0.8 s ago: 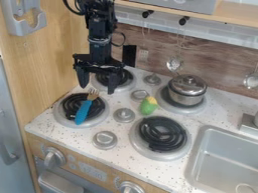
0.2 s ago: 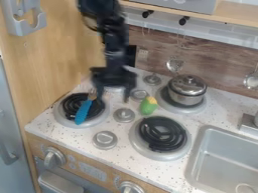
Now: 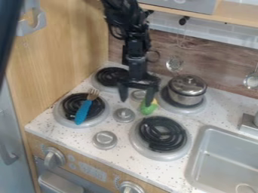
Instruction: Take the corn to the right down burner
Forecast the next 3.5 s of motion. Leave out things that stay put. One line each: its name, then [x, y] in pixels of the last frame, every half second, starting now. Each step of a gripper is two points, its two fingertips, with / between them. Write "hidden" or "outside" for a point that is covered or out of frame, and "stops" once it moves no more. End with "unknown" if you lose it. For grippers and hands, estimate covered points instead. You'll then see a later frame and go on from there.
green and yellow toy corn: [148, 106] [148, 106] [149, 102] [152, 92] [157, 106] [161, 123] [159, 128] [157, 132]
black robot gripper: [123, 102]/[148, 106] [129, 107]/[152, 113] [135, 107]/[156, 113] [140, 98]/[159, 104] [144, 113]/[163, 119] [147, 128]/[167, 135] [144, 123]/[167, 132] [140, 118]/[167, 128]

